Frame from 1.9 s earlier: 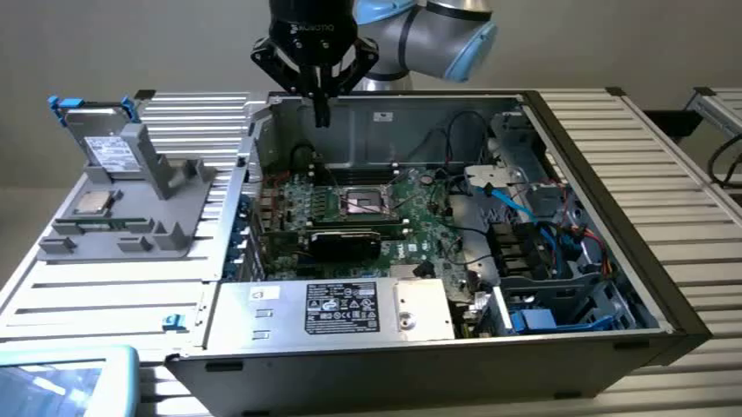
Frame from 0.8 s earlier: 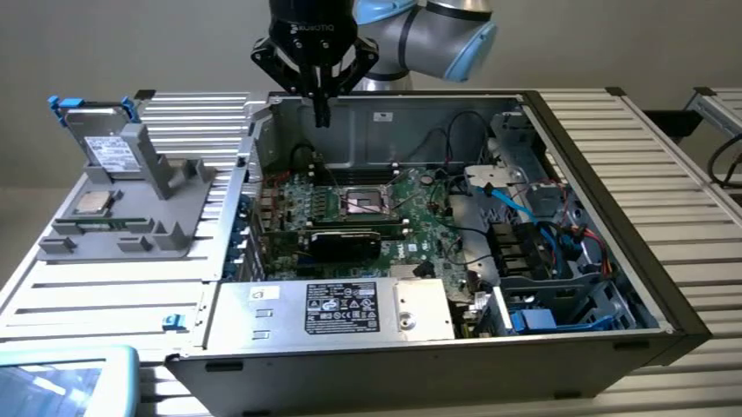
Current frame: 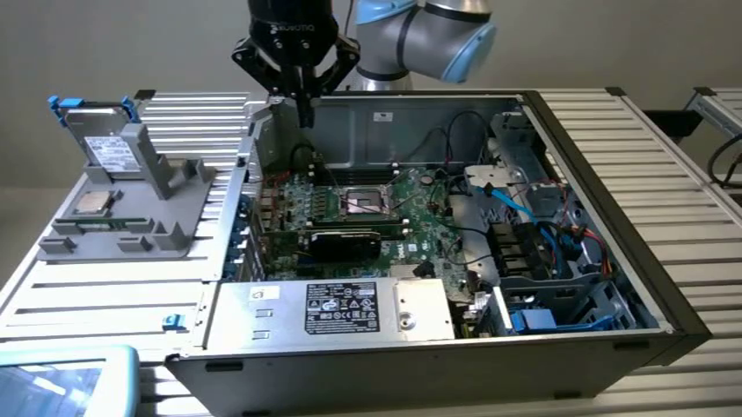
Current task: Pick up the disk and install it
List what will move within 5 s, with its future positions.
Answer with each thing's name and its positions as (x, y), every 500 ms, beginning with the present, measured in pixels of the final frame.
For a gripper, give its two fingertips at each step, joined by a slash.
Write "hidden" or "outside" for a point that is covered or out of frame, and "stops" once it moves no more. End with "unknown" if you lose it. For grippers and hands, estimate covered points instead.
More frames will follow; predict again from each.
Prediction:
gripper: (310, 125)/(310, 125) (291, 125)/(290, 125) (271, 126)/(271, 126) (252, 127)/(252, 127) (233, 127)/(233, 127) (215, 128)/(215, 128) (197, 126)/(197, 126) (179, 124)/(179, 124) (163, 122)/(162, 122) (146, 120)/(145, 120) (130, 117)/(130, 117)

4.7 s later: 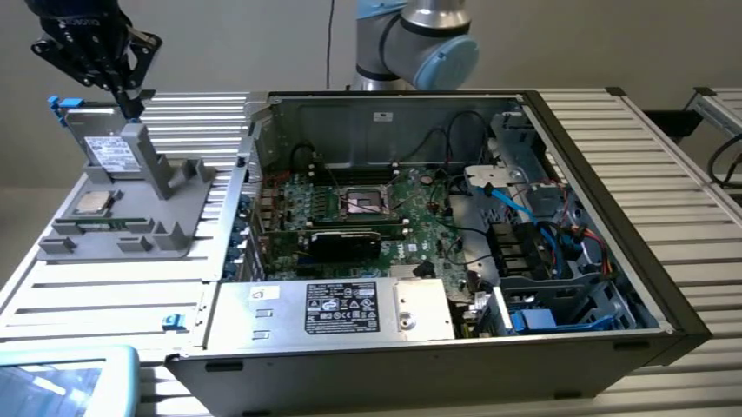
gripper: (140, 119)/(139, 119) (125, 116)/(124, 116) (114, 112)/(114, 112) (110, 109)/(110, 109) (111, 105)/(111, 105) (110, 99)/(109, 99) (100, 96)/(100, 96) (87, 94)/(86, 94) (77, 90)/(76, 90) (72, 85)/(72, 85) (70, 79)/(69, 79)

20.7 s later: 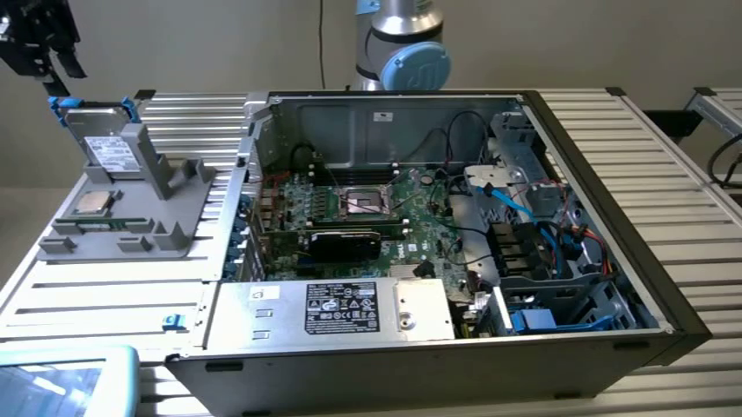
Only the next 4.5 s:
gripper: (80, 84)/(66, 100) (82, 90)/(67, 107) (84, 96)/(69, 114) (87, 101)/(72, 119) (90, 107)/(76, 124) (93, 112)/(79, 129) (95, 116)/(82, 134) (98, 121)/(85, 139) stops

